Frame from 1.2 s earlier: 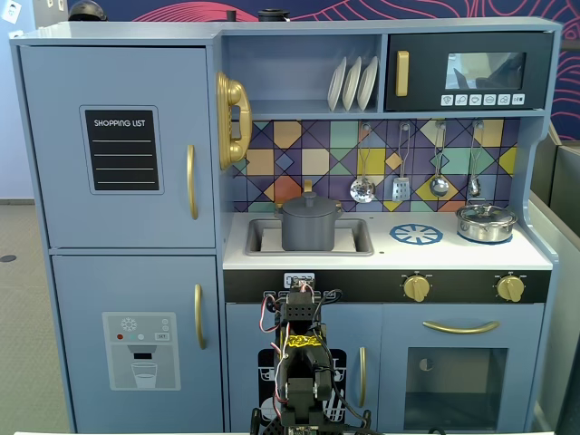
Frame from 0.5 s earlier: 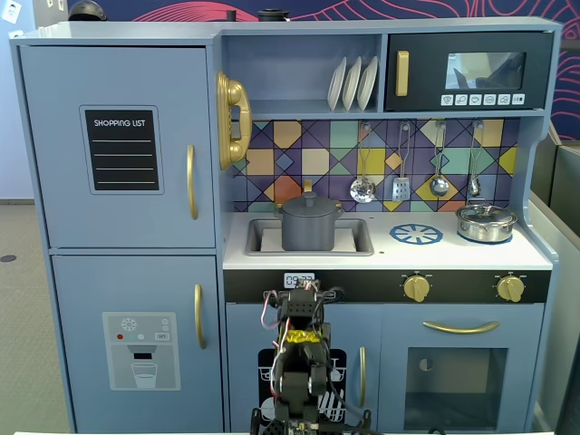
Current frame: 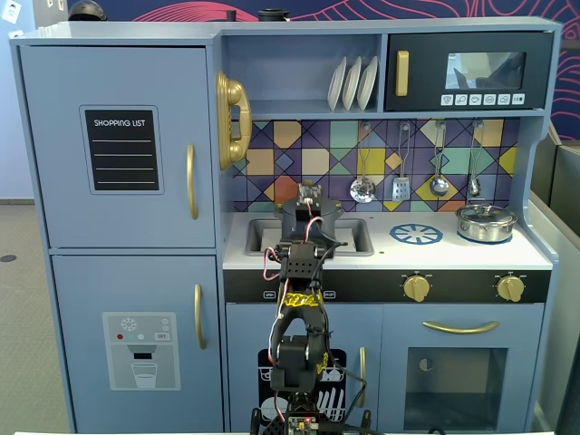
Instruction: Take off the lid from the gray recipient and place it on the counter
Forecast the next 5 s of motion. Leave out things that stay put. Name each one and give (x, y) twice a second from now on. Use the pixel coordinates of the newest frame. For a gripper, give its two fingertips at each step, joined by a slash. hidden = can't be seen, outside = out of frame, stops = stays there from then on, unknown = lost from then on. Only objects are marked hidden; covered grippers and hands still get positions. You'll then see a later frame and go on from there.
gray pot lid: (309, 205) (309, 205) (309, 205) (309, 205) (309, 205) (318, 201) (340, 191) (372, 202) (404, 226) (407, 240) (408, 245)
black robot gripper: (305, 221)/(312, 221) (300, 206)/(317, 205) (302, 202)/(323, 201) (304, 200)/(323, 200) (303, 199)/(318, 199) (312, 196)/(322, 196) (334, 186)/(344, 187) (366, 196)/(376, 198) (399, 218)/(409, 221) (403, 232)/(413, 235) (403, 237)/(413, 239)

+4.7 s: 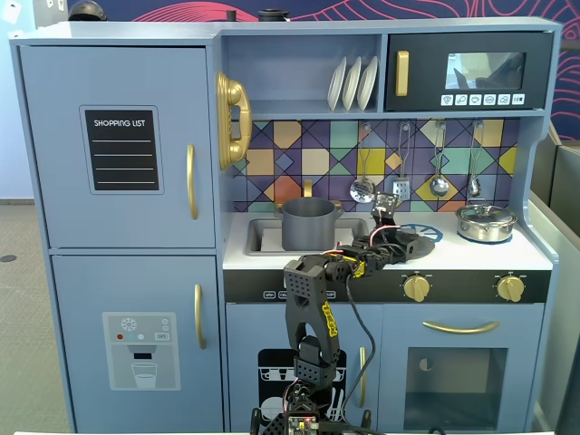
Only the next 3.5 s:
black robot gripper: (403, 237)/(413, 239) (402, 237)/(413, 239) (400, 236)/(423, 240) (392, 219)/(415, 221) (360, 244)/(376, 244) (311, 298)/(319, 298) (300, 318)/(306, 318) (299, 321)/(305, 321)

